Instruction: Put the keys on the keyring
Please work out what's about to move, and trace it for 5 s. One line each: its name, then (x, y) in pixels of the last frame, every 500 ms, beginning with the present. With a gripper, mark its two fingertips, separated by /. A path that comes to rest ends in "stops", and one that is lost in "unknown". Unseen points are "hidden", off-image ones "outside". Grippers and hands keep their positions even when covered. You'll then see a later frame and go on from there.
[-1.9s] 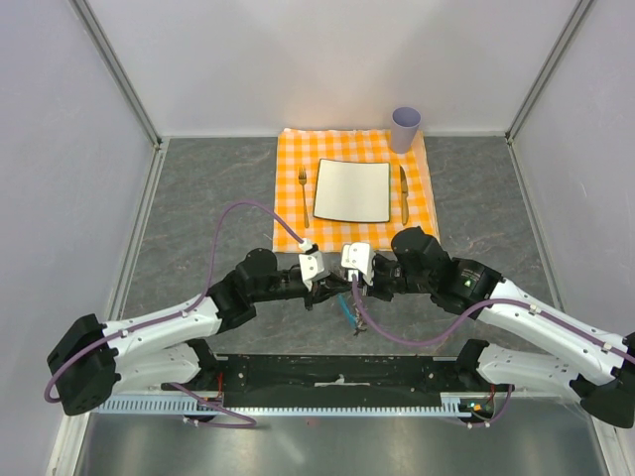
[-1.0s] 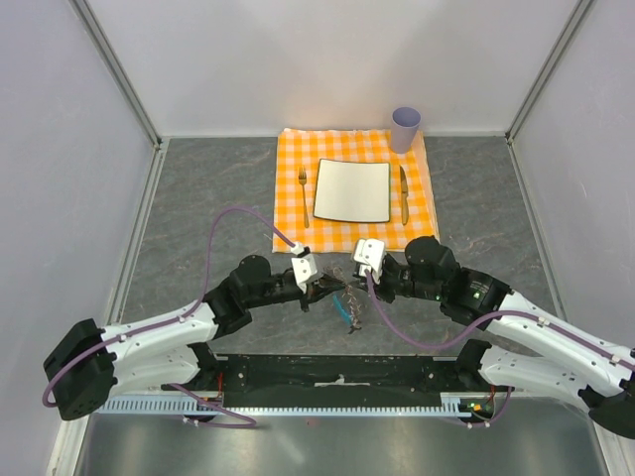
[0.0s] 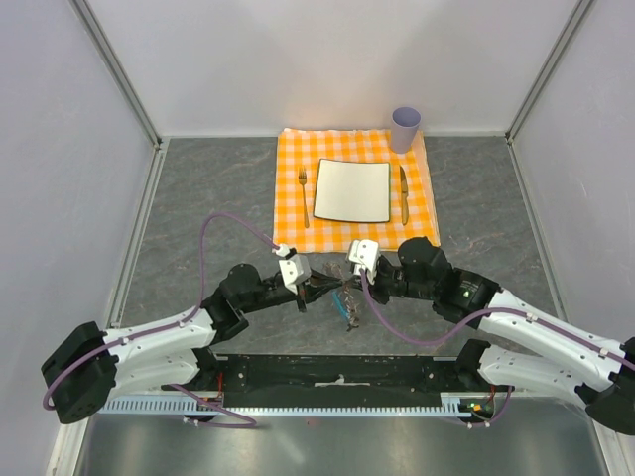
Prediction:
key with black tag: (351, 325) (348, 327) (350, 324) (351, 318) (340, 328) (340, 325) (337, 329) (324, 327) (335, 327) (347, 326) (334, 330)
robot's right gripper: (347, 283)/(347, 283) (344, 287)/(344, 287) (344, 286)/(345, 284) (347, 279)/(349, 272) (340, 285)/(342, 278) (339, 281)/(339, 281) (337, 287)/(338, 283) (335, 293)/(337, 285) (348, 288)/(352, 275) (343, 275)/(346, 265) (338, 278)/(340, 268)

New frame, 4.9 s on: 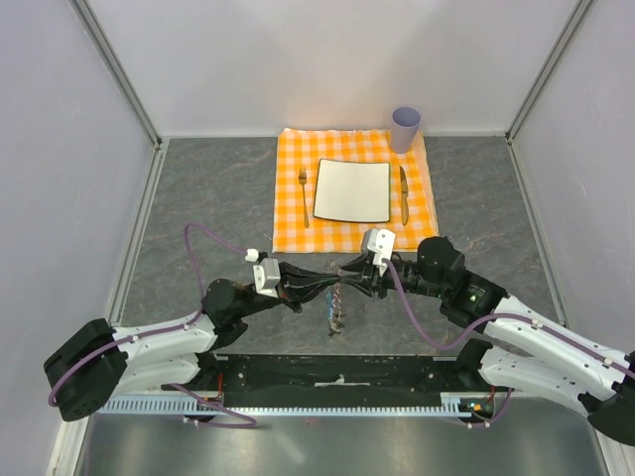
metal keyring holder with blue handle: (334, 295) (333, 294) (334, 295) (332, 294) (333, 293) (344, 287) (347, 285) (348, 284) (351, 286) (353, 301) (379, 334)
key with black tag: (334, 330) (330, 329) (341, 330) (339, 328) (337, 326) (344, 321) (338, 319) (338, 315) (345, 316) (342, 337) (370, 370)
robot's left gripper: (339, 276)/(339, 276) (339, 276)/(339, 276) (339, 276)/(339, 276) (339, 276)/(339, 276) (336, 276)/(336, 276) (328, 275)/(331, 285) (345, 280)/(346, 290) stops
robot's right gripper: (338, 278)/(340, 268) (341, 283)/(344, 273) (340, 286)/(343, 276) (336, 284)/(338, 276) (334, 280)/(334, 280) (347, 281)/(347, 281) (349, 272)/(349, 272) (354, 278)/(354, 278) stops

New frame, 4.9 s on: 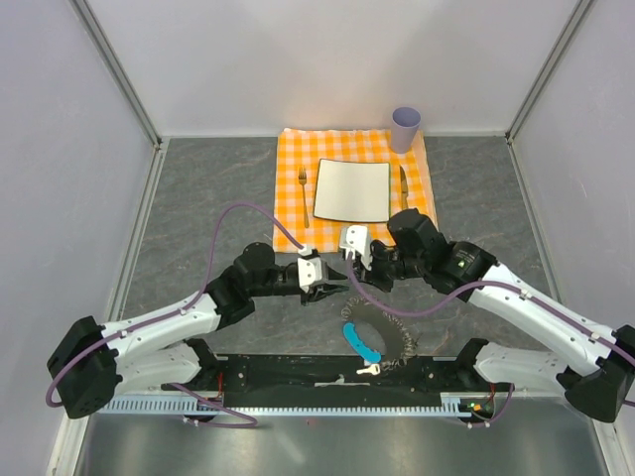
metal keyring holder with blue handle: (378, 334) (383, 334) (364, 321) (340, 305) (339, 304) (339, 304) (336, 305) (315, 293) (300, 308) stops
key with red tag: hidden hidden hidden hidden hidden hidden hidden (347, 280) (322, 295) stops
key with black tag: (369, 370) (379, 370) (376, 362) (337, 341) (336, 340) (336, 340) (334, 344) (316, 330) (307, 343) stops
robot's left gripper: (348, 278)/(349, 287) (334, 274)/(338, 282) (322, 264)/(327, 272) (310, 263)/(317, 270) (344, 275)/(348, 282) (344, 291)/(348, 296) (324, 290)/(328, 293) (312, 285)/(317, 289) (304, 284)/(309, 288) (301, 292)/(306, 295) (295, 290)/(301, 293)
robot's right gripper: (352, 277)/(352, 277) (370, 306)/(381, 300) (337, 309)/(347, 305) (327, 270)/(339, 264) (376, 293)/(383, 291) (362, 295)/(368, 292) (356, 299)/(356, 299) (330, 279)/(330, 279) (309, 291)/(312, 287) (324, 286)/(330, 278) (325, 294)/(331, 287)

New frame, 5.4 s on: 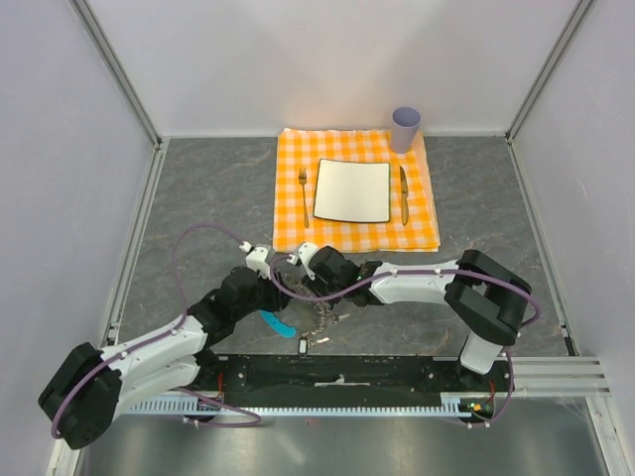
metal keyring holder with blue handle: (296, 309) (303, 304) (302, 305) (302, 305) (302, 305) (302, 305) (302, 305) (302, 305) (304, 306) (302, 306) (309, 301)
key with red tag: hidden (337, 300) (338, 300) (343, 295) (343, 295) (343, 295) (343, 295) (342, 295) (340, 296) (322, 294) hidden
key with black tag: (307, 345) (310, 339) (310, 339) (310, 339) (310, 339) (310, 339) (310, 339) (310, 339) (308, 340) (309, 334) (321, 331)
robot's left gripper: (286, 290)/(294, 291) (285, 293)/(295, 294) (304, 290)/(312, 293) (334, 295)/(337, 298) (335, 291)/(339, 294) (333, 293)/(337, 296) (332, 294)/(336, 297) (330, 295)/(333, 298) (332, 297)/(332, 297) (325, 291)/(325, 291) (327, 282)/(327, 282)
robot's right gripper: (322, 294)/(329, 285) (347, 290)/(356, 283) (342, 290)/(347, 285) (356, 279)/(363, 276) (354, 280)/(361, 277) (355, 282)/(362, 279) (356, 284)/(363, 281) (356, 287)/(363, 284) (351, 288)/(357, 284) (343, 278)/(348, 271) (336, 287)/(339, 280)

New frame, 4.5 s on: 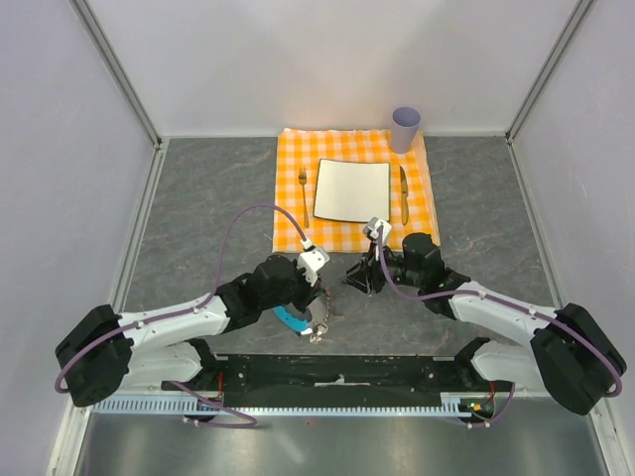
metal keyring holder with blue handle: (302, 305) (309, 300) (309, 300) (309, 300) (310, 299) (315, 288) (318, 279) (322, 274) (325, 277) (328, 277) (334, 281)
key with red tag: (320, 294) hidden hidden hidden hidden hidden hidden (332, 280) (336, 284) (341, 284) (340, 289)
key with black tag: (310, 333) (321, 331) (322, 332) (322, 332) (324, 330) (336, 306) (335, 302) (335, 302) (340, 303) (348, 300) (343, 309)
robot's left gripper: (325, 290)/(325, 290) (327, 282)/(327, 282) (328, 282)/(328, 282) (326, 281)/(326, 281) (326, 280)/(326, 280) (319, 271)/(319, 271) (322, 266)/(322, 266) (324, 260)/(324, 260) (327, 260)/(327, 260) (321, 257)/(327, 265) (326, 256)/(334, 268)
robot's right gripper: (342, 279)/(347, 272) (335, 286)/(338, 279) (330, 279)/(331, 275) (331, 279)/(331, 277) (332, 279)/(332, 279) (336, 280)/(336, 280) (342, 259)/(345, 254) (332, 263)/(334, 256) (330, 260)/(330, 259) (333, 266)/(333, 266) (337, 270)/(337, 270)

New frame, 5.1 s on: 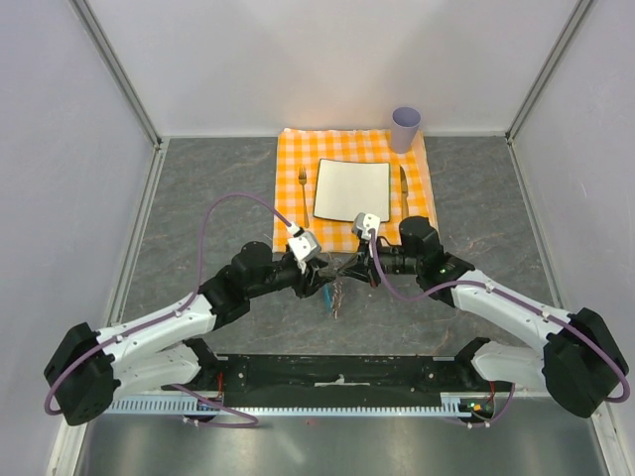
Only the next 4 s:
key with red tag: (337, 292) (337, 294) (339, 295) (343, 296) (339, 291) (335, 285) (332, 281) (332, 283) (329, 280)
key with black tag: (335, 312) (334, 317) (341, 317) (348, 316) (342, 314) (333, 313) (329, 313) (330, 316) (326, 314)
robot's left gripper: (328, 264)/(335, 276) (329, 264)/(333, 275) (333, 275)/(334, 281) (335, 278)/(335, 279) (331, 273)/(331, 273) (329, 271)/(329, 271) (330, 270)/(330, 270) (330, 274)/(330, 274) (322, 272)/(322, 272)

